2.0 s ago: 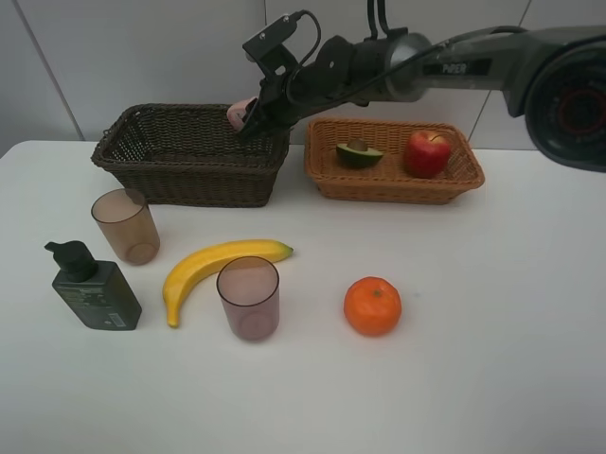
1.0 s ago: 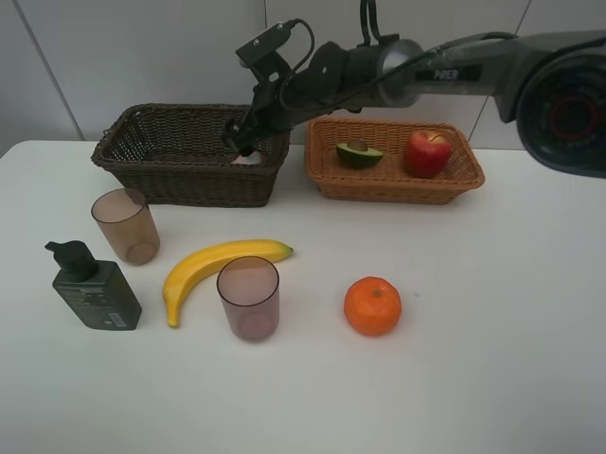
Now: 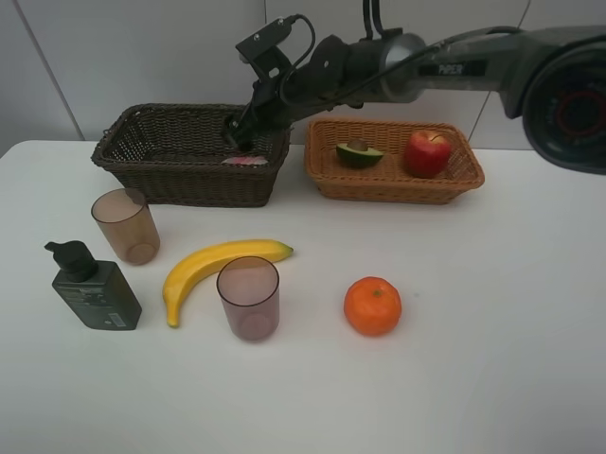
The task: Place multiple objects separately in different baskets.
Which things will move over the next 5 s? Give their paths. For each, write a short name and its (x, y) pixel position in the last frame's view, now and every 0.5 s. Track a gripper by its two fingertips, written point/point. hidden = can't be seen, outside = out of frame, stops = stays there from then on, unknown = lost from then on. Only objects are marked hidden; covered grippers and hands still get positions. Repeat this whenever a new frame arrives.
right gripper: (241, 149)/(226, 128) (240, 117)/(227, 100) (259, 116)/(260, 95) (304, 144)/(307, 117) (336, 213)/(343, 184) (368, 282)/(379, 251) (370, 313)/(382, 280) (364, 330)/(376, 295) stops

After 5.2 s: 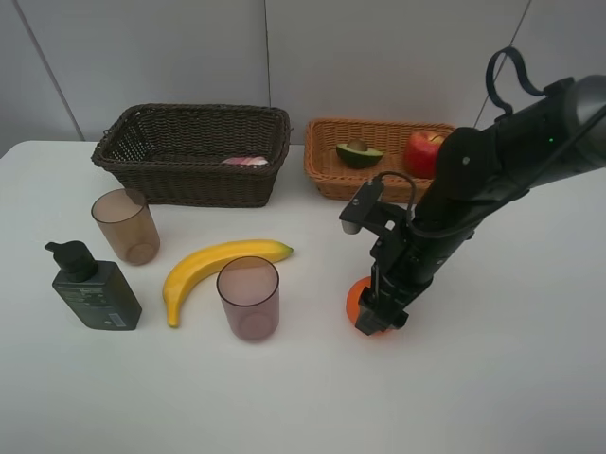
orange: (374, 305) (372, 302) (370, 253) (371, 177) (371, 137) (372, 120) (378, 128) (380, 133) (392, 160) stops
avocado half: (359, 154) (359, 154) (359, 154) (359, 154) (359, 154) (359, 154) (358, 155) (355, 154) (342, 144) stops
right gripper: (364, 332)/(375, 297) (363, 328)/(375, 294) (362, 278)/(375, 245) (364, 202)/(377, 171) (365, 165)/(376, 135) (367, 150)/(376, 121) (372, 157)/(380, 129) (374, 158)/(377, 131) (383, 155)/(361, 144) stops

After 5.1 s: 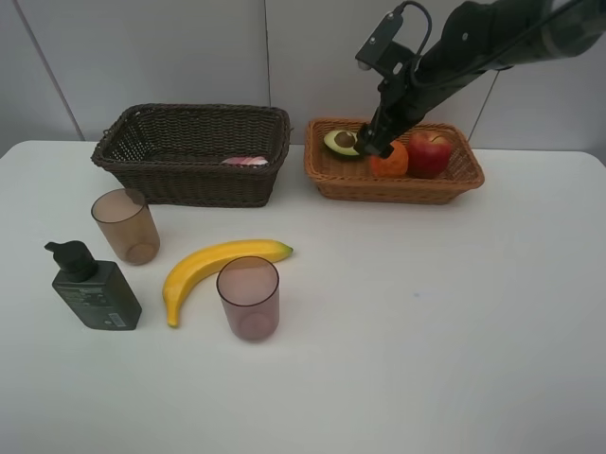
right gripper: (383, 156)/(358, 147) (404, 135)/(370, 138) (484, 101)/(413, 119) (567, 141)/(480, 157) (604, 238)/(566, 251) outside outside outside outside outside outside

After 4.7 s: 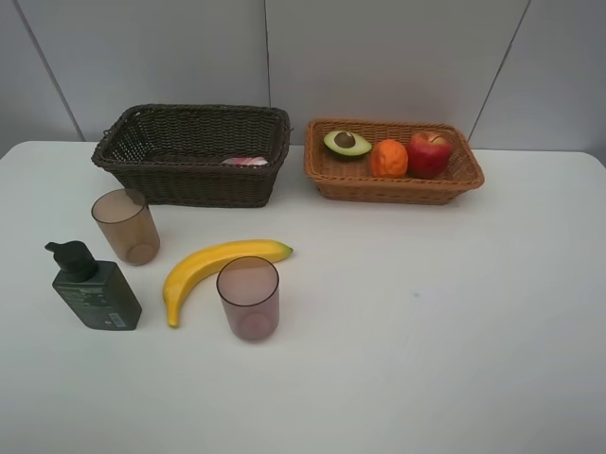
left gripper: outside outside outside outside outside outside outside (46, 179)/(25, 163) (109, 191)/(83, 171) (146, 215)/(120, 194) (161, 239)/(134, 217)

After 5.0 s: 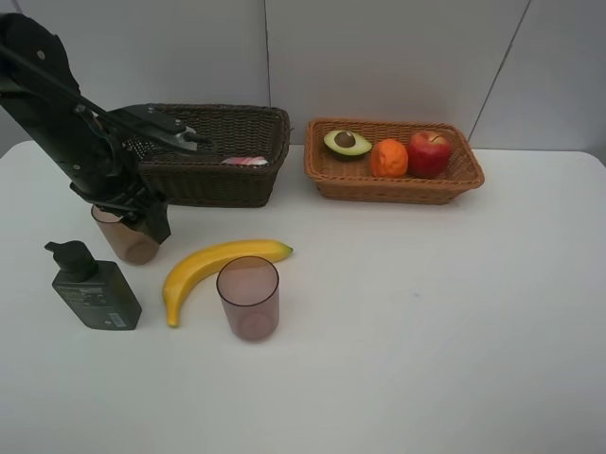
translucent brown cup: (126, 226) (128, 226) (130, 226) (131, 226) (129, 223) (120, 190) (104, 128) (104, 84) (127, 82) (146, 102) (149, 118)
left gripper: (162, 241)/(134, 219) (157, 238)/(136, 219) (152, 235)/(137, 219) (149, 234)/(138, 219) (147, 230)/(137, 215) (139, 197)/(129, 183) (126, 136)/(117, 120) (134, 96)/(115, 80) (162, 100)/(132, 83) (175, 120)/(149, 102) (176, 136)/(152, 118)

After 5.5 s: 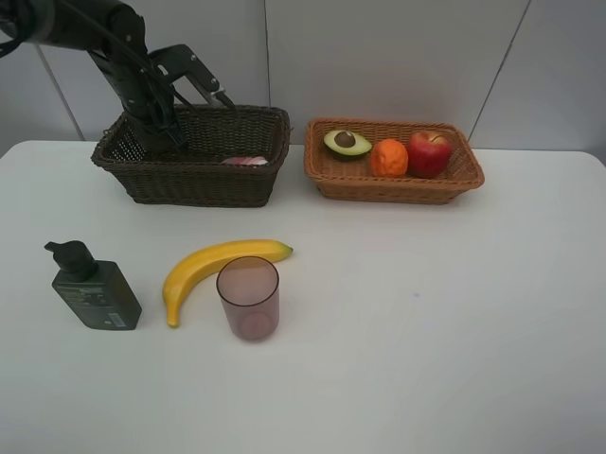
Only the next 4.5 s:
left gripper: (177, 151)/(154, 133) (176, 153)/(150, 133) (173, 149)/(144, 129) (165, 135)/(138, 116) (160, 120)/(133, 100) (154, 104)/(128, 83) (184, 146)/(158, 121) (219, 195)/(193, 166) (242, 241)/(216, 208) (242, 280)/(214, 244)

